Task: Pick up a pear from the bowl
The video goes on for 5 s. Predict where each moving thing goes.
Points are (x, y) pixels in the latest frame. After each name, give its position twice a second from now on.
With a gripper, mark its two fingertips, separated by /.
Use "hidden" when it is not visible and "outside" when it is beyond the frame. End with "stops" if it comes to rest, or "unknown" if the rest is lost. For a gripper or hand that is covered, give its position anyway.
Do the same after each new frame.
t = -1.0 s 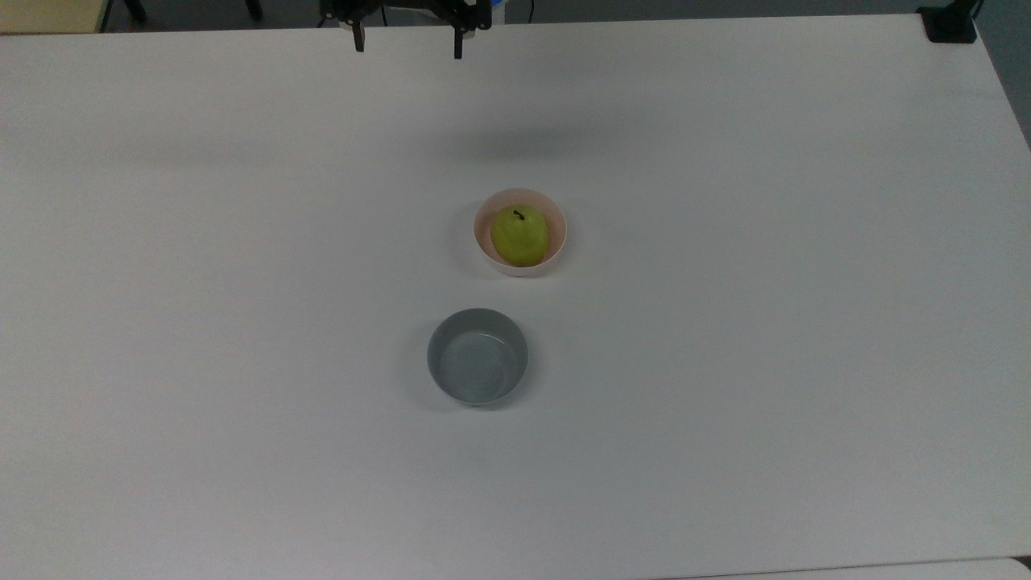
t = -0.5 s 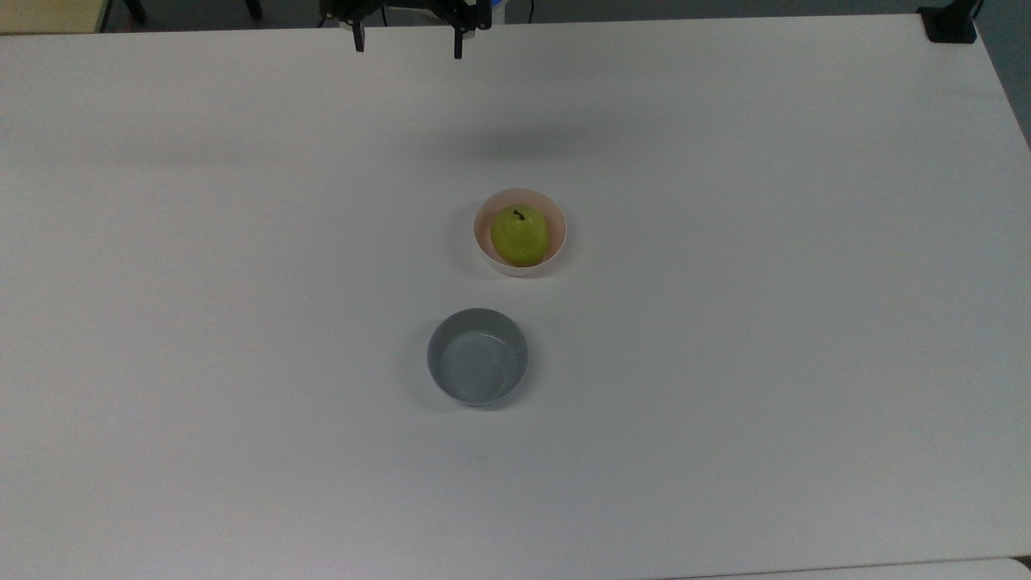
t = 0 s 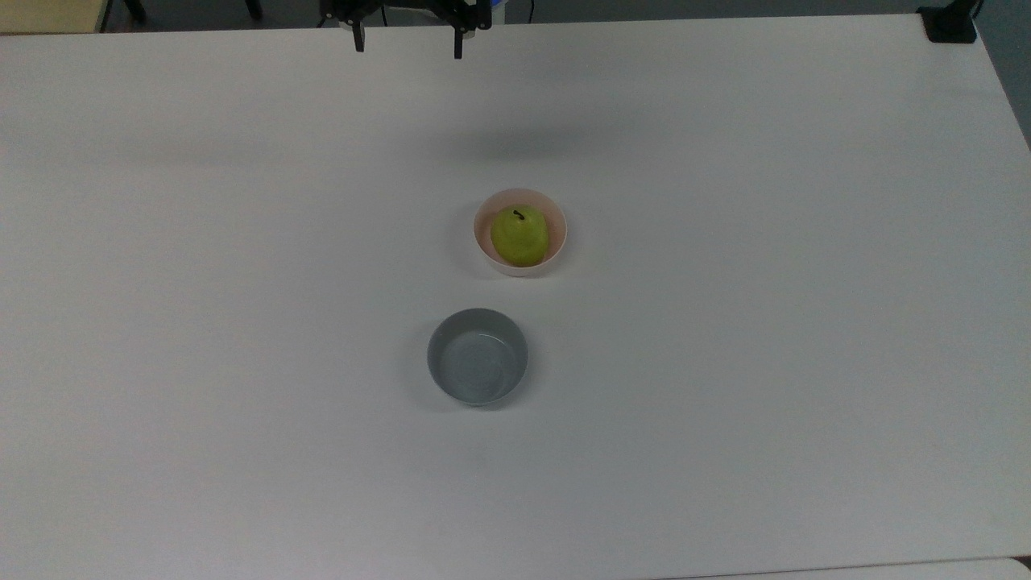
green pear: (520, 235) (520, 235) (520, 235) (520, 235) (520, 235) (520, 235) (520, 235) (520, 235) (521, 235) (522, 232) (520, 212)
black two-finger gripper: (359, 50)/(457, 58) (367, 54)/(465, 60) (436, 73)/(530, 68) (472, 110)/(561, 99) (489, 160)/(571, 147) (496, 204)/(570, 190) (492, 226)/(563, 213) (493, 236)/(558, 222) (496, 238)/(552, 225) (497, 234)/(549, 224) (494, 213)/(548, 203)

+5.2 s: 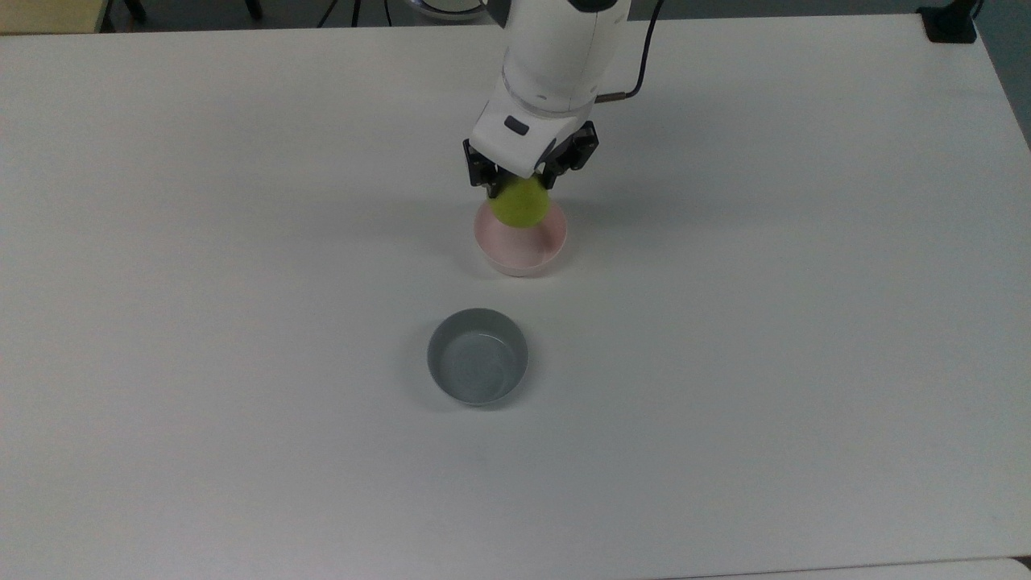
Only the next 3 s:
green pear: (519, 197) (441, 182) (320, 190) (312, 218) (316, 236) stops
black two-finger gripper: (491, 197)/(548, 187) (412, 180)/(473, 174) (287, 189)/(350, 185) (279, 217)/(339, 213) (278, 233)/(345, 228) (288, 213)/(372, 209) (314, 188)/(403, 188)

